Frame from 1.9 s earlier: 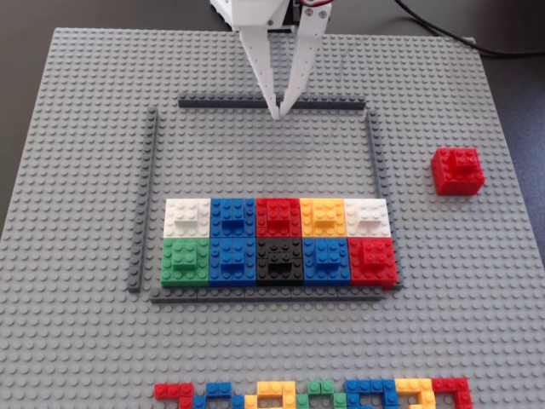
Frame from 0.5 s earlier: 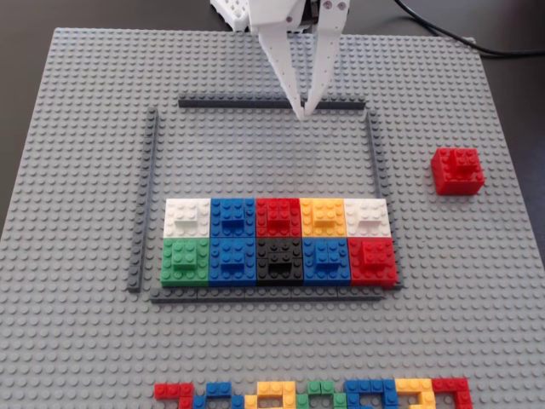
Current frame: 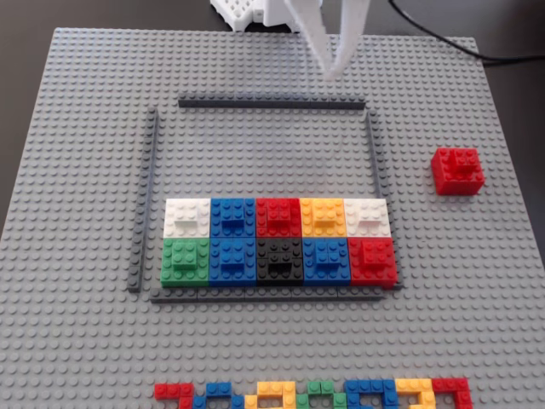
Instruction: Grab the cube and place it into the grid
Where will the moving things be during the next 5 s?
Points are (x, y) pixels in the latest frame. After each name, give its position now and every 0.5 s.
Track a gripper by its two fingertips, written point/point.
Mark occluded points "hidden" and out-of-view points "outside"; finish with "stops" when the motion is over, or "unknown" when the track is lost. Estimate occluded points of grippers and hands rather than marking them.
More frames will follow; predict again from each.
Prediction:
red lego cube: (457, 171) (457, 171) (457, 171) (457, 171) (457, 171) (459, 171) (464, 171) (465, 172) (458, 166) (429, 149) (394, 129)
white robot gripper: (329, 79)/(335, 78) (377, 42)/(383, 40) (434, 83)/(442, 79) (467, 129)/(502, 124) (454, 148)/(510, 146) (448, 161)/(516, 160) (452, 164)/(520, 163) (455, 164)/(493, 163) (452, 158)/(480, 157) (420, 139)/(450, 137) (382, 118)/(414, 114)

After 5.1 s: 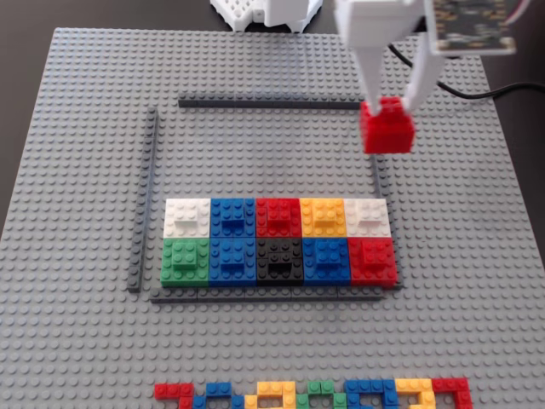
red lego cube: (387, 125) (363, 141) (358, 158) (355, 172) (360, 180) stops
white robot gripper: (375, 113)/(407, 109) (351, 131)/(381, 127) (345, 148)/(375, 145) (342, 164)/(372, 161) (348, 174)/(377, 170) (353, 180)/(381, 176) (353, 180)/(396, 176) (353, 180)/(407, 175) (350, 163)/(410, 160) (333, 105)/(410, 100) (307, 60)/(345, 56)

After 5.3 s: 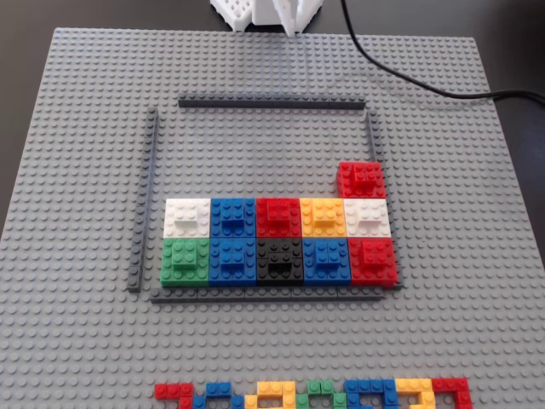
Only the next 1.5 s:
white robot gripper: (290, 36)/(296, 33) (287, 65)/(293, 62) (284, 104)/(289, 100) (281, 118)/(287, 114)

